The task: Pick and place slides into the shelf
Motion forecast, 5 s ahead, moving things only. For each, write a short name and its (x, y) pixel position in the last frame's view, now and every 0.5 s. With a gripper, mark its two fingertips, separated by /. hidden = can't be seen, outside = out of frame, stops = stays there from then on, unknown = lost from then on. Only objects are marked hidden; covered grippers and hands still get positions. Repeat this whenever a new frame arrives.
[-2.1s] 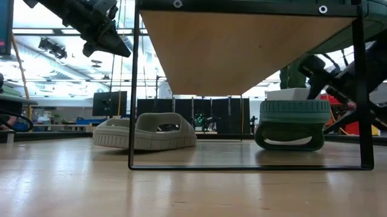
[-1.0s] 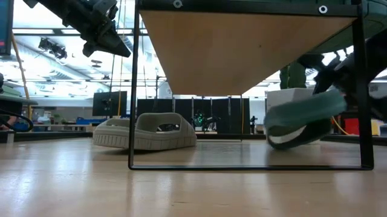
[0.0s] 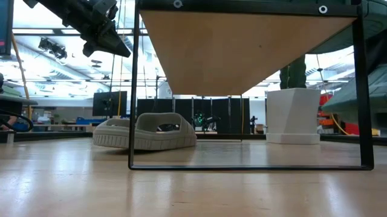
green slide sandal: (372, 98) (359, 54) (369, 31) hidden hidden hidden hidden hidden hidden hidden hidden
robot's left gripper: (129, 55)/(129, 54) (129, 55)/(129, 54) (129, 55)/(129, 54) (130, 54)/(130, 53) (136, 44)/(137, 43) (145, 21)/(146, 18) outside outside outside outside outside
robot's right gripper: (355, 77)/(363, 80) (344, 36)/(347, 40) (320, 7)/(321, 10) outside outside outside outside outside outside outside outside

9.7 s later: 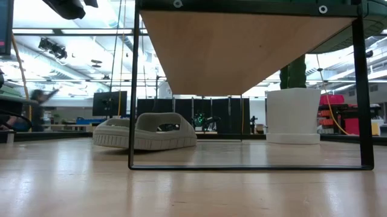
green slide sandal: hidden hidden hidden hidden hidden hidden (260, 40) (260, 47) (260, 53) stops
robot's left gripper: outside outside outside outside outside outside/(184, 2) (199, 13)/(196, 17) (203, 15)/(201, 19) (197, 22)/(195, 26) (193, 27)/(191, 30) (193, 22)/(190, 25)

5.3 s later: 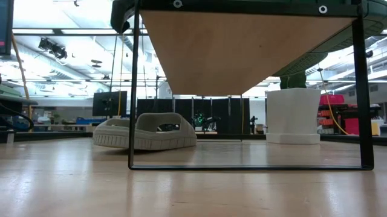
green slide sandal: (255, 51) (252, 51) (248, 51) (245, 53) stops
robot's left gripper: (190, 25)/(188, 28) (186, 30)/(183, 33) (188, 34)/(185, 36) (190, 45)/(183, 51) (184, 51)/(173, 58) (186, 49)/(177, 56) (189, 48)/(180, 55) (189, 47)/(179, 55) (174, 43)/(163, 51) (139, 41)/(133, 40) (134, 77)/(125, 80)

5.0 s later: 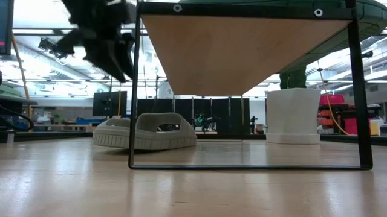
beige slide sandal: (146, 134) (146, 134) (146, 133) (146, 131) (141, 131) (128, 127) (109, 111) (99, 82) (123, 43) (148, 3) (156, 2)
robot's left gripper: (134, 77)/(125, 80) (141, 92)/(133, 97) (145, 109)/(137, 116) (153, 117)/(146, 125) (152, 118)/(150, 122) (139, 122)/(138, 123) (125, 114)/(125, 115) (115, 81)/(115, 81) (130, 33)/(130, 33) (132, 10)/(133, 10) (138, 15)/(138, 15)

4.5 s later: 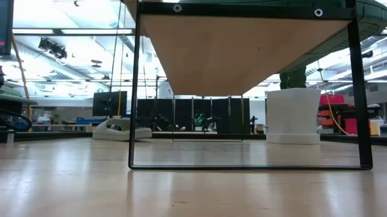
beige slide sandal: (148, 3) (156, 2) (164, 1) (171, 0) hidden hidden hidden hidden hidden hidden hidden
robot's left gripper: (132, 10)/(133, 10) (138, 15)/(138, 15) (148, 18)/(148, 17) (153, 15)/(154, 15) (154, 14)/(155, 14) (157, 22)/(157, 21) (162, 31)/(163, 31) (164, 35)/(165, 35) (164, 38)/(165, 38) (169, 44)/(169, 44) (173, 42)/(173, 42)
robot's right gripper: outside outside outside outside outside outside outside outside outside outside (169, 8)/outside

